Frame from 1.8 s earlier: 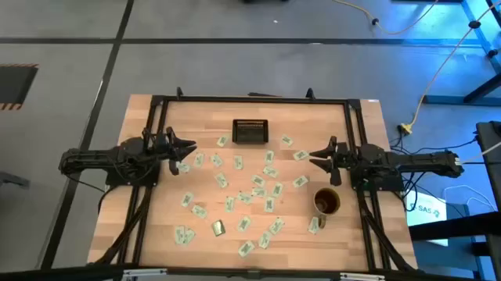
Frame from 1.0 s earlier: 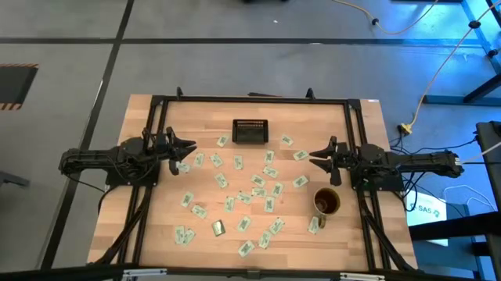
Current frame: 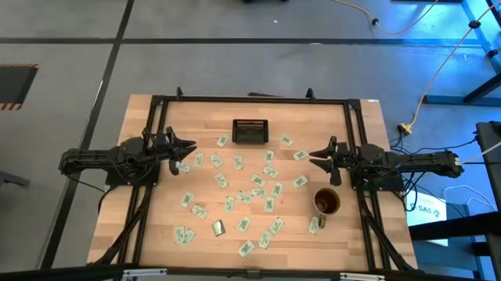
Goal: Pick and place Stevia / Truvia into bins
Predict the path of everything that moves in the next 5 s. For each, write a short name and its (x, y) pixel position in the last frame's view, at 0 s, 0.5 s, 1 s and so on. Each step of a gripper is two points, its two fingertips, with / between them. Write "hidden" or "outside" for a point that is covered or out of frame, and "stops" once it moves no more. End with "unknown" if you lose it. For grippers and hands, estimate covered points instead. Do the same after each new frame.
green sweetener packet: (287, 140) (287, 140) (287, 140) (287, 140) (287, 140) (287, 140) (287, 140) (287, 140) hidden (252, 123) hidden
robot's right gripper: (309, 160)/(309, 155) (309, 160)/(309, 155) (314, 138)/(317, 133) (309, 120)/(313, 117) (287, 130)/(291, 127) (286, 139)/(290, 136) (288, 141)/(290, 139) (289, 138)/(289, 138) (266, 118)/(266, 118) (254, 125)/(254, 125) (254, 132)/(254, 131)

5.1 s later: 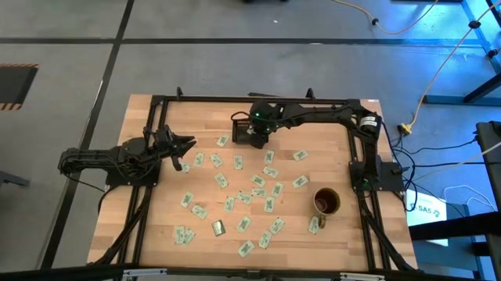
green sweetener packet: (223, 140) (223, 140) (223, 140) (223, 140) (223, 140) (223, 140) hidden hidden hidden hidden (241, 130)
robot's left gripper: (195, 138)/(197, 141) (195, 137)/(196, 141) (205, 137)/(206, 141) (221, 128)/(223, 132) (220, 132)/(223, 135) (220, 139)/(222, 142) (219, 142)/(221, 145) (218, 145)/(218, 145) (229, 127)/(229, 127) (238, 129)/(238, 130) (239, 135)/(240, 136)
robot's right gripper: (254, 132)/(254, 131) (253, 132)/(254, 130) (256, 126)/(260, 121) (269, 113)/(272, 108) (280, 107)/(284, 102) (280, 110)/(284, 105) stops

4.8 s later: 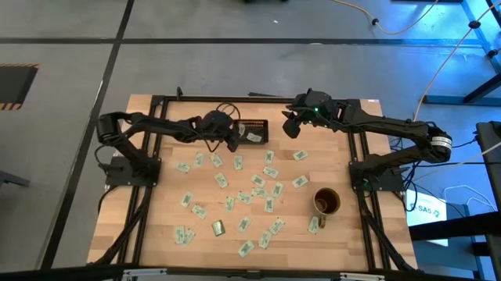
green sweetener packet: (301, 155) (301, 155) (301, 155) (301, 155) (301, 155) (301, 155) (301, 155) hidden hidden (260, 127) hidden
robot's left gripper: (240, 135)/(240, 135) (239, 133)/(240, 134) (247, 131)/(247, 133) (252, 139)/(252, 140) (252, 143)/(252, 144) (252, 144)/(252, 145) (252, 144)/(252, 145) (251, 146)/(251, 147) (249, 148)/(249, 149) (245, 150)/(244, 151) (248, 146)/(248, 146)
robot's right gripper: (282, 112)/(286, 107) (283, 114)/(286, 109) (294, 138)/(297, 133) (300, 147)/(305, 144) (302, 154)/(307, 151) (303, 156)/(306, 154) (304, 155)/(304, 155) (303, 152)/(303, 152) (291, 140)/(291, 140) (266, 121)/(266, 121) (259, 132)/(259, 132)

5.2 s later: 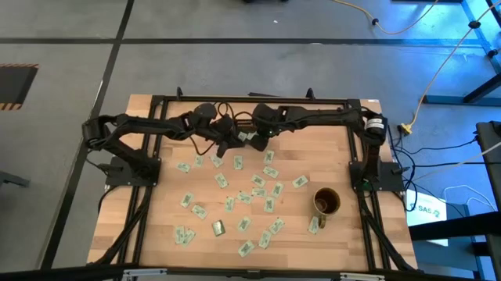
robot's left gripper: (244, 144)/(244, 145) (218, 134)/(219, 135) (204, 141)/(205, 142) (199, 146)/(199, 147) (199, 146)/(199, 147) (189, 155)/(190, 156) (188, 159)/(191, 162) (187, 164)/(190, 167) (188, 167)/(190, 169) (184, 167)/(185, 167) (214, 149)/(214, 149)
robot's right gripper: (258, 134)/(258, 134) (253, 132)/(254, 131) (254, 131)/(256, 129) (260, 125)/(262, 123) (260, 125)/(262, 123) (261, 126)/(262, 124) (261, 126)/(262, 124) (261, 126)/(262, 124) (261, 126)/(262, 124) (261, 126)/(263, 124) (276, 134)/(277, 132)

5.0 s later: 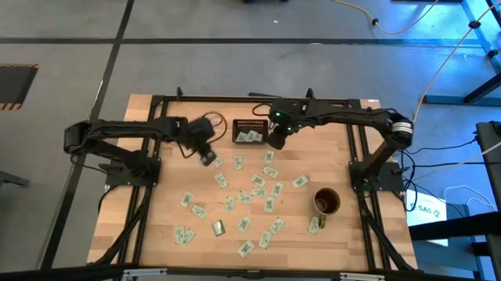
robot's left gripper: (214, 149)/(214, 149) (244, 132)/(244, 132) (249, 133)/(249, 133) (248, 126)/(248, 127) (244, 118)/(245, 120) (243, 120)/(244, 121) (244, 121)/(244, 122) (243, 122)/(243, 123) (243, 124)/(244, 125) (244, 127)/(244, 128) (244, 130)/(245, 131)
robot's right gripper: (276, 134)/(277, 132) (280, 137)/(281, 135) (279, 138)/(281, 136) (277, 141)/(278, 139) (272, 151)/(274, 149) (270, 155)/(271, 153) (272, 158)/(272, 157) (272, 158)/(272, 157) (271, 159)/(273, 157) (274, 159)/(275, 158) (278, 163)/(280, 160)

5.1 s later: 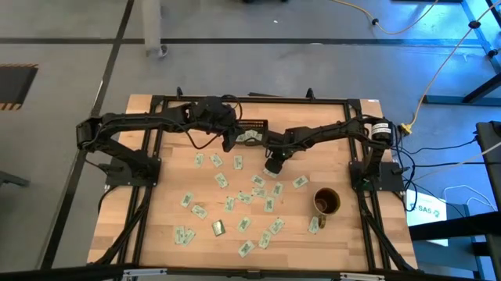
green sweetener packet: (269, 157) (270, 157) (275, 158) (279, 159) (279, 159) (279, 159) (278, 158) (270, 150) (263, 141) (255, 133) (255, 133)
robot's left gripper: (244, 131)/(245, 132) (244, 131)/(245, 132) (244, 130)/(245, 132) (244, 130)/(245, 131) (244, 130)/(245, 132) (244, 130)/(245, 132) (244, 130)/(245, 132) (238, 134)/(239, 135) (227, 142)/(228, 143) stops
robot's right gripper: (278, 162)/(280, 160) (279, 161)/(279, 161) (287, 168)/(287, 168) (292, 164)/(292, 164) (290, 165)/(292, 163) (290, 166)/(292, 163) (291, 164)/(291, 164) (281, 150)/(281, 150) (259, 132)/(259, 132) stops

